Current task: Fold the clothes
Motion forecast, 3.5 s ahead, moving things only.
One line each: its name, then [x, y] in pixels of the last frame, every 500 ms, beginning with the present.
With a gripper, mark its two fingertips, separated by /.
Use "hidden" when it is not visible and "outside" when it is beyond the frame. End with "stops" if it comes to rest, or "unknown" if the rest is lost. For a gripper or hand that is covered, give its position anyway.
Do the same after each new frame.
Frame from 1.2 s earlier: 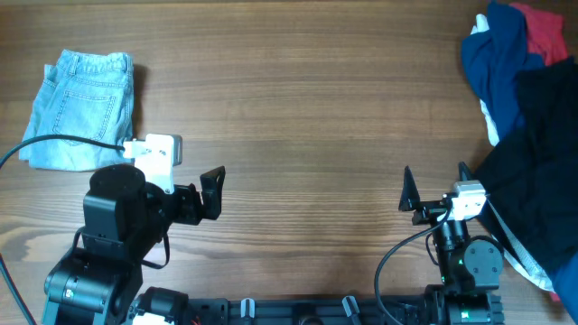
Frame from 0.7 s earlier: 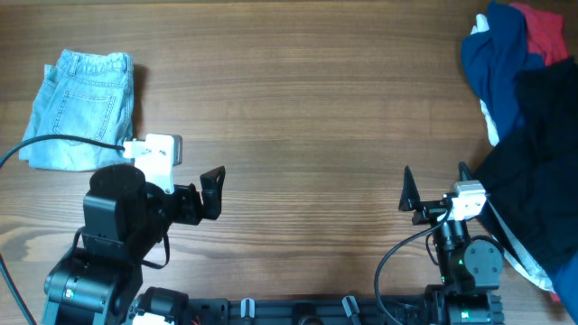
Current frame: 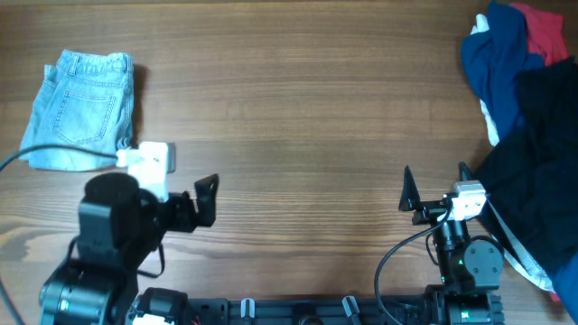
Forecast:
robot's left gripper: [166, 175]/[217, 180] [141, 201]/[190, 195] [142, 172]/[190, 171] [147, 173]/[196, 175] stops

